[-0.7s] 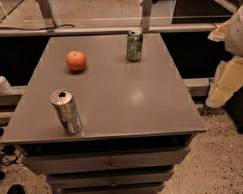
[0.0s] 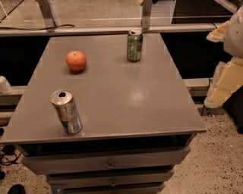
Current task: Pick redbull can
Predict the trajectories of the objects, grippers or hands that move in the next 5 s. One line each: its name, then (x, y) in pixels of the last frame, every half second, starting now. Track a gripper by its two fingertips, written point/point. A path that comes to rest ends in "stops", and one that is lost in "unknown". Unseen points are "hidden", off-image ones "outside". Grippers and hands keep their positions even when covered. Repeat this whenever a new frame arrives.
robot gripper: (207, 38)/(207, 103) (189, 44)/(184, 107) (170, 50)/(162, 111) (164, 48)/(154, 109) (161, 50)/(149, 110) (135, 58)/(119, 113) (112, 64)/(96, 115) (96, 70)/(82, 120) (83, 74)/(71, 125) (73, 78)/(65, 126) (70, 84)/(62, 120)

